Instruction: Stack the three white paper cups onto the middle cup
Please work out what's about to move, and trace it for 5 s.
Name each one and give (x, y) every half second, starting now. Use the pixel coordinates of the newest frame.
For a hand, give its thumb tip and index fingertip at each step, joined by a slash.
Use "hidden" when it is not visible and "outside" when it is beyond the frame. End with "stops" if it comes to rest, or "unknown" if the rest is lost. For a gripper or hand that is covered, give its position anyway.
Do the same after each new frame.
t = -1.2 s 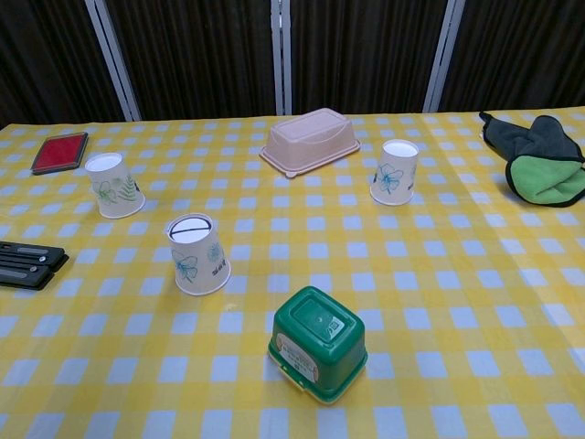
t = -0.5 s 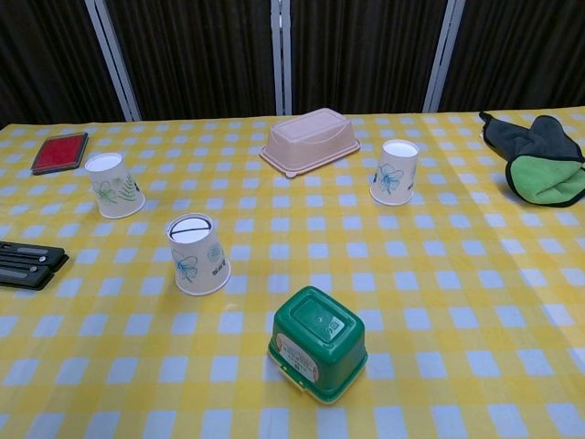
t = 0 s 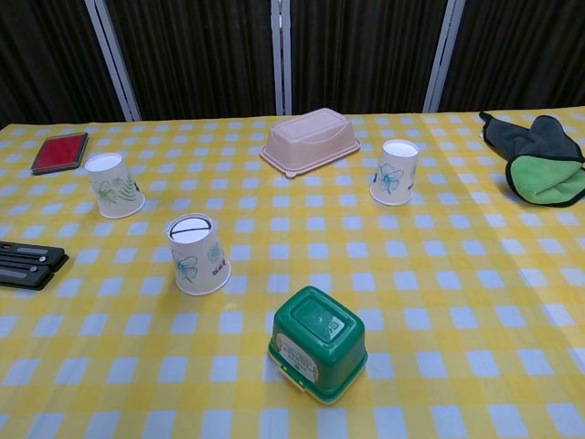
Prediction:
white paper cup with green leaf print: (114, 186) (114, 186) (114, 186) (124, 173) (151, 149) (172, 157) (171, 187) (183, 208) (194, 236) (197, 250) (197, 250)
left robot hand: outside (50, 163)/(80, 120) (86, 186)/(112, 149) (108, 170)/(130, 142) (129, 146)/(155, 112) (144, 152)/(181, 115) (141, 181)/(188, 152) (152, 199)/(199, 168) (102, 202)/(147, 131) (28, 193)/(69, 77) outside

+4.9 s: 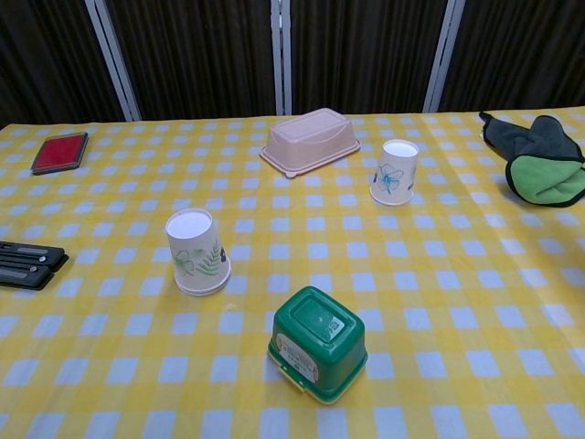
white paper cup with blue flower print: (395, 173) (395, 173) (395, 173) (391, 172) (360, 162) (277, 149) (220, 177) (202, 198) (194, 217) (195, 235) (195, 241)
right robot hand: outside (445, 163)/(420, 116) (419, 171)/(397, 130) (399, 170)/(382, 140) (363, 159)/(346, 131) (282, 148)/(258, 111) (223, 177)/(197, 137) (206, 199)/(178, 155) (251, 197)/(221, 138) (364, 170)/(332, 90) outside

